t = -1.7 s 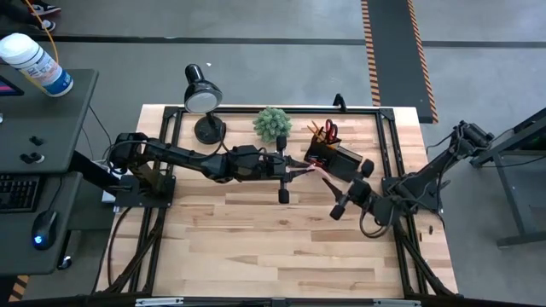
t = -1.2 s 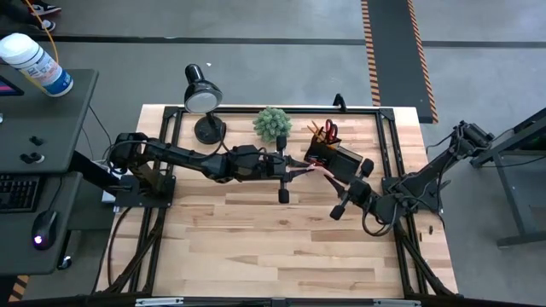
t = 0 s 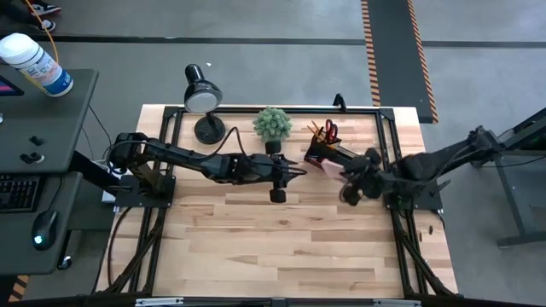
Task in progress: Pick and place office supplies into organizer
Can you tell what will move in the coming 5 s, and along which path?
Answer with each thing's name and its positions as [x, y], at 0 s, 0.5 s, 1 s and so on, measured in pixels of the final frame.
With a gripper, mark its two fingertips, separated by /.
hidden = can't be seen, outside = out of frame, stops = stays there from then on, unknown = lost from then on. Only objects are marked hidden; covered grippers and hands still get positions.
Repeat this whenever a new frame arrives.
pink sticky note pad: [334, 171] [344, 161] [345, 158] [343, 157] [342, 157] [340, 159] stops
robot's left gripper: [298, 164]/[299, 173] [292, 177]/[291, 185] [289, 186]/[287, 195] stops
robot's right gripper: [339, 173]/[339, 173] [357, 168]/[357, 168] [354, 163]/[354, 163] [353, 158]/[353, 158] [351, 159]/[351, 158] [350, 164]/[350, 164] [348, 165]/[350, 163] [351, 160]/[353, 154] [348, 157]/[351, 150] [356, 150]/[357, 147] [357, 150]/[357, 149]

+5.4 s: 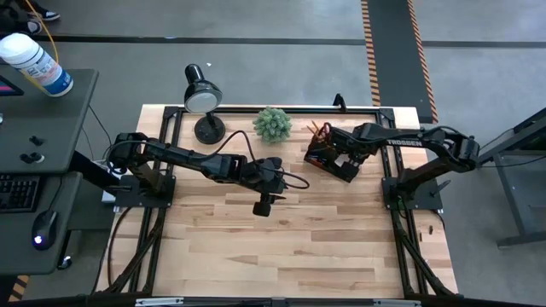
robot's right gripper: [359, 155]/[359, 155] [356, 154]/[356, 154] [364, 156]/[364, 156] [345, 170]/[345, 170] [342, 174]/[342, 174] [344, 176]/[344, 176] [345, 176]/[345, 176] [346, 181]/[346, 181] [345, 185]/[345, 185] stops

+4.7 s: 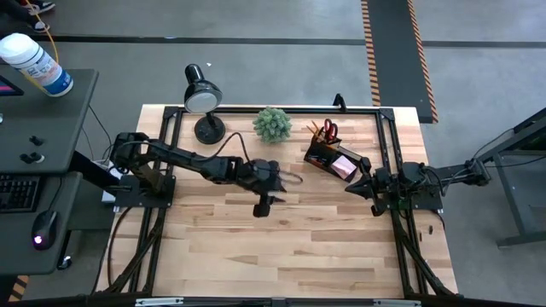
robot's left gripper: [287, 192]/[285, 200] [271, 184]/[271, 191] [251, 183]/[251, 185] [239, 181]/[239, 181] [237, 176]/[237, 176] [230, 170]/[230, 170] [221, 166]/[221, 166] [216, 168]/[216, 168] [216, 173]/[216, 173] stops

